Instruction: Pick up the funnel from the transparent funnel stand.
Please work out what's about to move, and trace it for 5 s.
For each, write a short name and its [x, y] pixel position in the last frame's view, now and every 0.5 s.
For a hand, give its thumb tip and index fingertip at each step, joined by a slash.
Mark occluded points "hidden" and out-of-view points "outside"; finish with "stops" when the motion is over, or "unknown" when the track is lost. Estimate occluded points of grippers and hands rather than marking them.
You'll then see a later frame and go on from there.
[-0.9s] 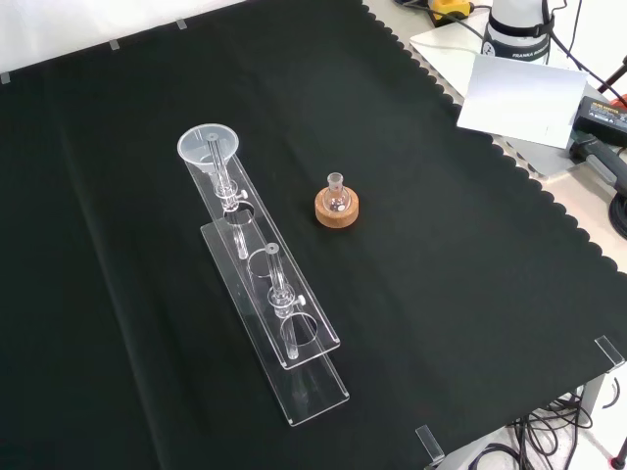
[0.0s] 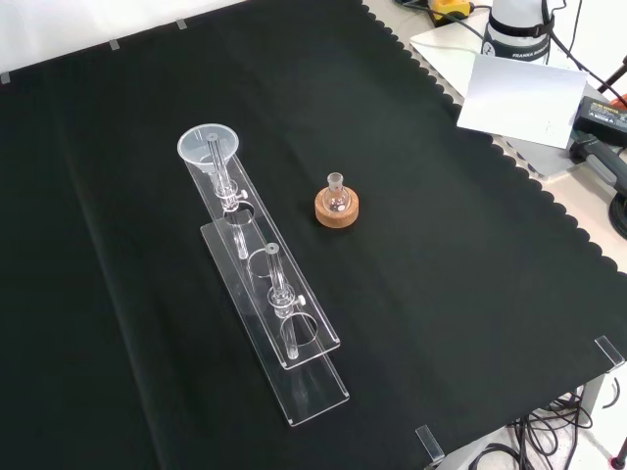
five-fingered robot hand: outside outside outside [257, 13]/[176, 0] [253, 75]/[167, 52] [260, 112]/[165, 100] [263, 127]/[166, 124] [264, 136]/[167, 139] [264, 145]/[167, 151] [261, 149]/[166, 156] [258, 153]/[165, 160]

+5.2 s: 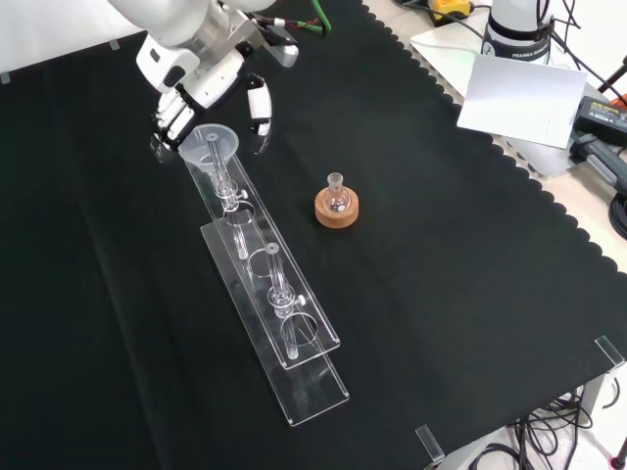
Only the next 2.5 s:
translucent plastic funnel: [209, 153] [209, 153] [211, 151] [217, 138] [225, 113] [232, 87]
five-fingered robot hand: [257, 154]/[165, 162] [253, 158]/[166, 166] [250, 156]/[170, 163] [251, 144]/[176, 145] [259, 123]/[180, 117] [268, 102]/[184, 89]

